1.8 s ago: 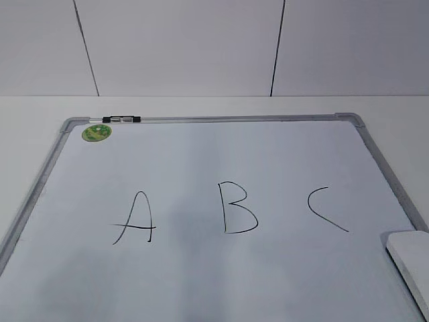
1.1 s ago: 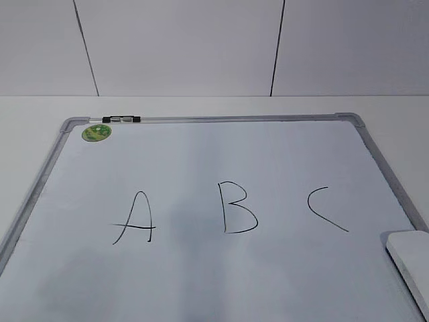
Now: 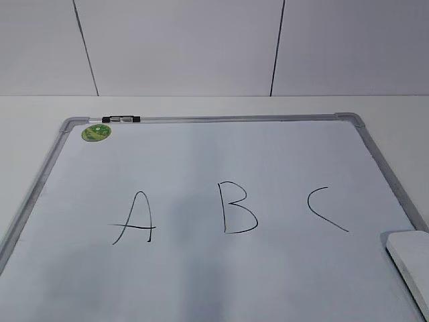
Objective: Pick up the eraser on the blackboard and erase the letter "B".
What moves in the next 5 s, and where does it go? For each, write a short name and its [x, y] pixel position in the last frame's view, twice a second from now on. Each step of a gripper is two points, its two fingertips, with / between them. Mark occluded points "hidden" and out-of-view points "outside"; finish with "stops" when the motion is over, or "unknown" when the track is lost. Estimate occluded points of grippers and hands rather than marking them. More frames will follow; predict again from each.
left gripper: outside outside outside outside [11, 186]/[30, 186] [17, 191]/[31, 191] [22, 195]/[32, 195] [25, 198]/[33, 198] stops

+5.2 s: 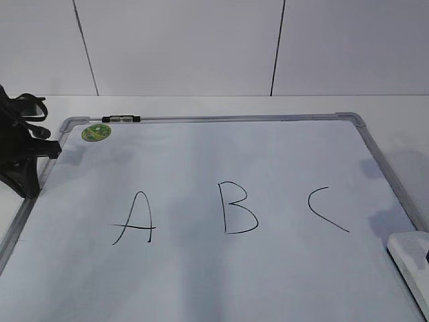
white board eraser: [428, 275] [428, 275] [428, 275] [428, 275] [428, 273] [425, 249] [355, 186] [309, 190] [272, 198] [246, 205] [226, 218]
right gripper: [428, 271]/[428, 264] [421, 279]/[428, 271] [409, 290]/[428, 280] [409, 295]/[428, 282] [409, 294]/[428, 281] [409, 266]/[427, 252] [326, 192]/[378, 175] [284, 195]/[329, 179] [249, 203]/[290, 188] [223, 212]/[262, 192] [202, 225]/[243, 202]

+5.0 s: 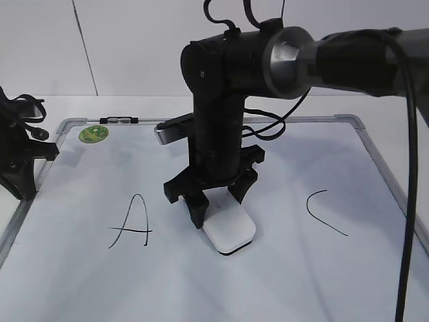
white board eraser: [222, 221] [271, 185] [268, 187] [223, 217] [239, 201] [258, 183] [296, 178] [345, 176] [380, 175] [382, 176] [385, 177]
right gripper: [198, 228]/[239, 204] [248, 188]/[289, 177] [246, 192]/[287, 178] [199, 222]/[241, 202] [215, 205]/[257, 191] [235, 186]/[276, 175] [272, 181]/[315, 172] [321, 180]/[367, 172] [356, 179]/[402, 172] [358, 180]/[404, 172] [361, 181]/[407, 173]

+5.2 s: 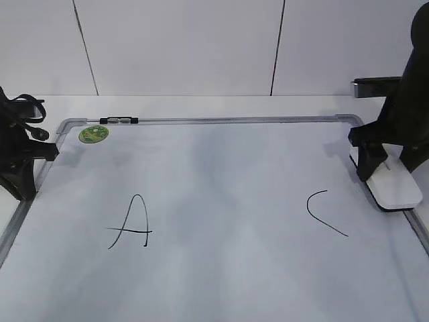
white board eraser: [386, 177] [385, 177] [382, 179] [381, 180] [380, 182] stops
left gripper: [21, 201]/[28, 201] [21, 201]/[28, 201] [21, 201]/[28, 201] [21, 201]/[28, 201] [21, 201]/[28, 201] [21, 201]/[28, 201] [20, 201]/[28, 201] [8, 194]/[21, 194] outside outside outside
right gripper: [363, 181]/[408, 173] [362, 181]/[407, 173] [359, 183]/[404, 176] [359, 184]/[403, 177] [359, 185]/[403, 179] [359, 184]/[404, 179] [358, 139]/[400, 138] [357, 114]/[398, 115] [386, 108]/[412, 109] [426, 106]/[428, 107] outside

